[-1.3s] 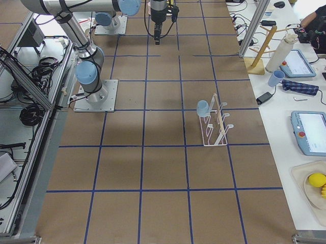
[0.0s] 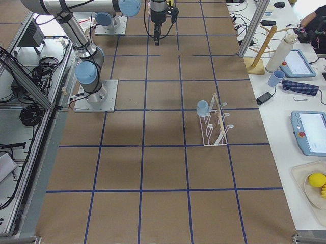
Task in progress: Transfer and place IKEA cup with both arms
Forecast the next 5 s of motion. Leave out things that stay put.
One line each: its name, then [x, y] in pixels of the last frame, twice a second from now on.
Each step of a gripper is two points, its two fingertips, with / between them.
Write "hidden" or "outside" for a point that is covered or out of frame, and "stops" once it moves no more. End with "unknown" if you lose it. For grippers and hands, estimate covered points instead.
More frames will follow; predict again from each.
robot's right gripper: [159, 35]/[157, 45] [160, 35]/[158, 46] [163, 40]/[161, 51] [171, 55]/[173, 67] [179, 71]/[184, 83] [190, 88]/[196, 99] [195, 96]/[203, 107] [197, 98]/[204, 110] [199, 101]/[206, 112] [199, 102]/[206, 113] [200, 104]/[205, 112]

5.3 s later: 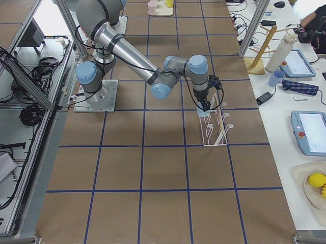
light blue cup: [203, 108] [198, 100] [193, 93] [188, 77] [184, 58] hidden hidden hidden hidden hidden hidden
robot's left gripper: outside outside outside outside outside outside outside outside [172, 2]/outside stops
robot's right gripper: [201, 103]/[206, 111] [201, 98]/[206, 106] [194, 89]/[199, 97] [185, 71]/[189, 79] [182, 45]/[184, 55] [176, 20]/[176, 30] outside/[173, 3] outside stops

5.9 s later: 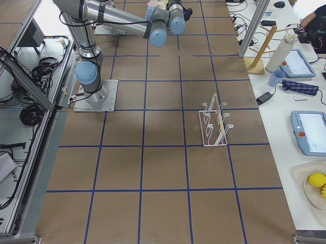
robot's left gripper: outside outside outside outside outside outside outside outside [171, 2]/[171, 2] [170, 4]/[170, 4] [169, 5]/[169, 5]
robot's right gripper: outside outside outside outside/[174, 0] [195, 1]/[183, 12] [187, 15]/[176, 28] [177, 29]/[168, 41] [168, 36]/[163, 46] [165, 38]/[162, 47] stops

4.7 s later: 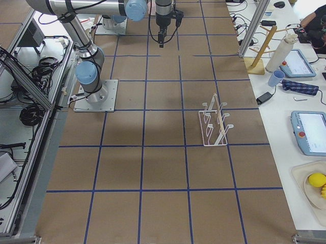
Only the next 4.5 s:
robot's left gripper: [170, 5]/[170, 5] [169, 5]/[169, 5] [170, 5]/[169, 5] [170, 5]/[169, 6] [172, 0]/[170, 3] outside outside outside outside outside

